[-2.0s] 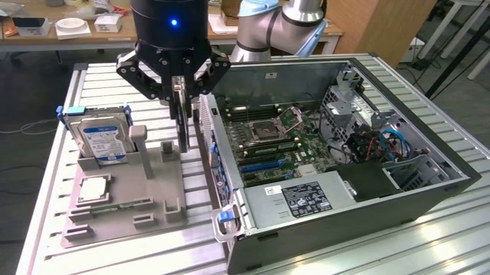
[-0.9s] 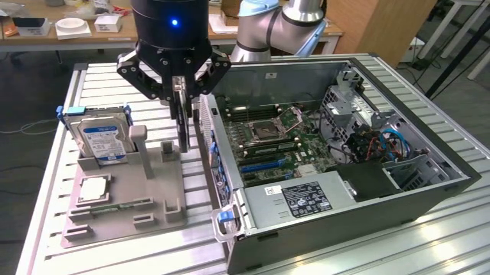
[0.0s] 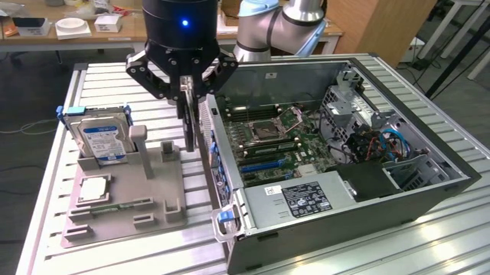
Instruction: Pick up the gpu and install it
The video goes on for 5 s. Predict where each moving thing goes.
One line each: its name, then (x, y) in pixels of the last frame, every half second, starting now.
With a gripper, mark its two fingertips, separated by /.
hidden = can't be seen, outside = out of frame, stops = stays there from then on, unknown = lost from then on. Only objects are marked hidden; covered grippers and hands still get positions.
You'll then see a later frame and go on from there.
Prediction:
graphics card with black cooler: (188, 112) (203, 111) (212, 110) (224, 109) (237, 108) (248, 107) (260, 106) (272, 105) (283, 104) (290, 103) (294, 102)
gripper: (194, 114)/(183, 116) (206, 113)/(195, 114) (217, 112)/(207, 113) (229, 111)/(219, 112) (241, 110)/(231, 111) (254, 109)/(244, 110) (266, 107)/(257, 109) (277, 106)/(268, 108) (288, 105)/(279, 107) (298, 104)/(290, 105) (306, 103)/(298, 105)

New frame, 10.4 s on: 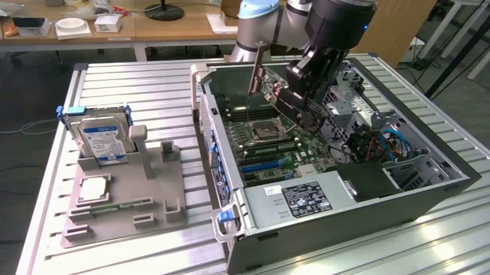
graphics card with black cooler: (288, 101) (287, 101) (286, 102) (284, 102) (283, 102) (283, 103) (281, 104) stops

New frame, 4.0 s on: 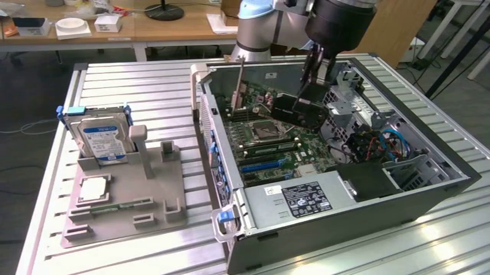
graphics card with black cooler: (279, 105) (279, 105) (278, 106) (278, 106) (277, 107) (277, 108) (277, 109) (277, 109) (276, 110) (277, 112) (278, 115)

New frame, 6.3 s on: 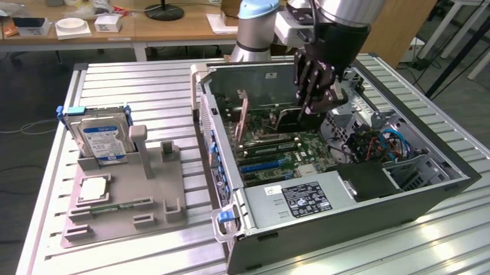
graphics card with black cooler: (280, 121) (281, 124) (281, 127) (281, 128) (281, 129) (280, 131) (279, 132) (279, 133) (278, 136) (277, 138) (276, 140)
gripper: (299, 113)/(302, 119) (299, 116)/(303, 123) (299, 120)/(303, 126) (299, 122)/(302, 128) (298, 122)/(301, 129) (297, 125)/(301, 131) (297, 125)/(300, 131) (296, 125)/(300, 132) (296, 128)/(299, 134) (295, 131)/(298, 138) (293, 134)/(297, 141)

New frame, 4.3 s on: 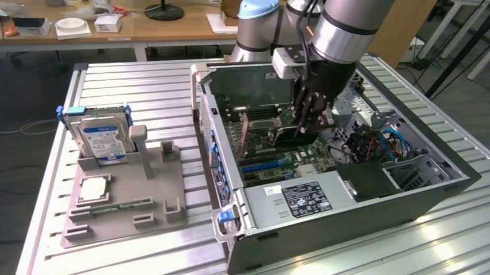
graphics card with black cooler: (277, 137) (276, 139) (275, 141) (274, 143) (273, 144) (272, 145) (271, 147) (268, 148) (266, 149) stops
gripper: (295, 130)/(298, 136) (294, 133)/(297, 139) (293, 136)/(296, 142) (291, 137)/(294, 143) (290, 136)/(293, 142) (289, 139)/(292, 145) (287, 142)/(290, 148) (287, 143)/(289, 149) (283, 143)/(286, 149) stops

